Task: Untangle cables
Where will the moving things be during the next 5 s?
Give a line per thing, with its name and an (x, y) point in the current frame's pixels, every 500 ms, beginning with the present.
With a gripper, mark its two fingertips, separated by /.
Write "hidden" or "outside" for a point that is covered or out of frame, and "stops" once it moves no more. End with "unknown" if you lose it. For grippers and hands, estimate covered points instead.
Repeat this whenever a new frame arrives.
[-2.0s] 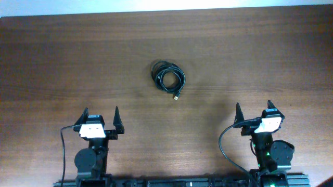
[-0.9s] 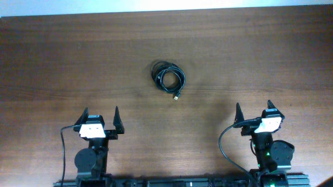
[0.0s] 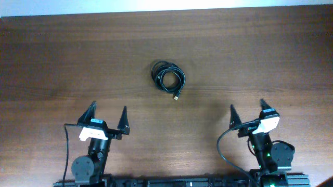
thick black cable: (169, 79) (169, 79) (170, 79) (172, 78) (172, 78) (168, 79) (168, 82) (174, 87) (178, 89) (181, 95) (182, 78)
thin black cable: (169, 78) (169, 78) (170, 78) (171, 77) (171, 78) (167, 82) (168, 87) (176, 91) (180, 91) (185, 94) (184, 95)
looped black cable: (168, 77) (168, 77) (169, 77) (171, 77) (171, 78) (166, 85) (167, 91) (175, 96) (180, 99) (184, 104) (184, 103)
robot's left gripper: (97, 101)/(125, 106) (100, 79)/(131, 94) (133, 70)/(150, 68) (156, 71)/(171, 73) (174, 66)/(174, 66) (158, 65)/(158, 65) (166, 72)/(166, 72) (161, 73)/(165, 71) (155, 72)/(176, 75) (153, 73)/(169, 71) (150, 73)/(168, 72)
robot's right gripper: (230, 106)/(256, 100) (229, 118)/(255, 97) (211, 94)/(221, 92) (185, 109)/(205, 111) (184, 108)/(204, 110) (173, 91)/(189, 92) (167, 86)/(178, 79) (176, 80)/(176, 80) (174, 75)/(174, 75) (177, 71)/(177, 71) (186, 41)/(186, 41)

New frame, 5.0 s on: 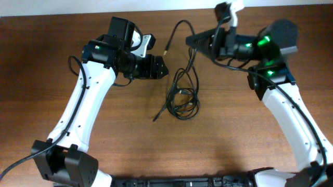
thick black cable: (182, 78) (191, 70) (195, 73) (196, 74) (199, 75) (200, 75) (188, 64) (178, 49) (166, 49) (189, 56) (193, 65)
thin black cable: (184, 95) (186, 95) (186, 97) (186, 97) (186, 97) (186, 97) (183, 92) (180, 88) (180, 87) (182, 88) (183, 88)
looped black cable: (184, 103) (181, 111) (181, 112) (181, 113) (181, 113) (181, 114) (177, 109) (173, 112) (172, 113) (180, 112) (182, 112)
robot's left gripper: (150, 73)/(168, 72) (163, 71)/(180, 74) (199, 61)/(208, 79) (208, 64)/(208, 64) (201, 57)/(217, 68) (212, 63)/(212, 63) (187, 34)/(187, 34) outside (132, 10)/outside (144, 38)/(157, 34) (144, 41)/(154, 20)
robot's right gripper: (186, 41)/(186, 41) (196, 30)/(196, 30) (204, 17)/(204, 17) (203, 18)/(203, 18) (209, 27)/(209, 28) (202, 30)/(202, 30) (223, 38)/(226, 42) (184, 69)/(184, 58) (178, 53)/(178, 53) (194, 9)/(194, 9) (180, 45)/(180, 45)

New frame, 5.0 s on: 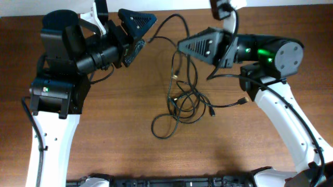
thick black cable: (193, 65) (180, 83) (180, 88) (175, 89) (148, 77) (106, 57) (121, 43) (105, 32) (55, 33) (25, 34) (32, 35)
robot's left gripper: (144, 41)/(154, 20) (155, 48)/(158, 28) (161, 49)/(162, 36) (161, 44)/(162, 42) (136, 20)/(136, 20) (111, 14)/(111, 14) (119, 18)/(119, 18) outside outside (66, 28)/(75, 28) (44, 57)/(56, 52)
robot's right gripper: (180, 45)/(180, 45) (161, 64)/(161, 63) (161, 71)/(161, 71) (157, 74)/(157, 74) (166, 84)/(155, 68) (164, 58)/(162, 60) (173, 34)/(182, 39) (200, 80)/(222, 85) (203, 91)/(226, 95) (204, 97)/(228, 101) (205, 97)/(228, 101)

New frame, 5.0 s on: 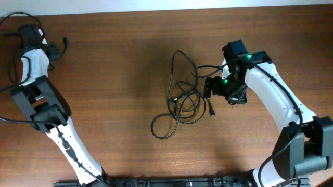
thick black cable: (32, 35) (33, 37) (36, 37) (38, 37) (45, 34) stops
thin black cable: (183, 88) (183, 88) (183, 88) (183, 88) (183, 88) (183, 88) (183, 88) (183, 88) (183, 82) (160, 56) (121, 51)
looped black cable: (182, 112) (182, 112) (182, 112) (182, 112) (182, 112) (182, 112) (182, 112) (182, 112) (181, 111) (180, 102) (171, 99)
robot's left gripper: (44, 57)/(56, 52) (45, 58)/(54, 51) (44, 66)/(52, 60) (49, 63)/(55, 58) (64, 54)/(64, 54) (51, 20)/(54, 15) (64, 33)/(69, 22) (147, 50)/(162, 47) (184, 61)/(184, 61) outside outside
robot's right gripper: (205, 97)/(228, 101) (205, 96)/(228, 101) (204, 95)/(228, 99) (204, 95)/(228, 99) (204, 94)/(228, 99) (204, 96)/(228, 101) (204, 96)/(228, 100) (205, 90)/(228, 95) (231, 86)/(253, 97) stops

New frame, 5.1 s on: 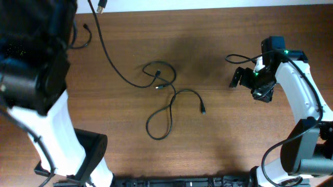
thin black cable: (116, 52) (94, 68) (85, 82) (78, 91) (70, 100) (68, 103) (68, 103) (70, 103) (87, 100) (119, 91) (127, 90)
looped black cable: (170, 99) (168, 99) (168, 99) (168, 99) (168, 99) (168, 99) (168, 99) (168, 98) (169, 96) (172, 88) (158, 81)
robot's left gripper: outside (43, 3)/(43, 3) (36, 42)/(36, 42) (12, 80)/(30, 63) (75, 80)/(92, 67) (127, 87)/(146, 89) (132, 91)/(147, 95) (137, 95)/(138, 95) (151, 88)/(151, 88) (157, 92)/(157, 92) (158, 54)/(158, 54)

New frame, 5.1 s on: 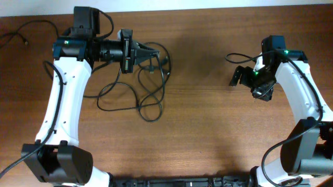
thin black cable: (127, 91) (91, 86) (36, 78) (40, 91) (42, 96) (42, 96) (50, 88) (62, 77) stops
robot's left gripper: (158, 52)/(158, 52) (66, 42)/(66, 42) outside (28, 71)/(34, 53) (16, 122)/(17, 98) (30, 129)/(31, 111) (21, 92)/(21, 92) (56, 54)/(56, 54) (29, 71)/(48, 58) (47, 60)/(66, 51) (47, 60)/(64, 54)

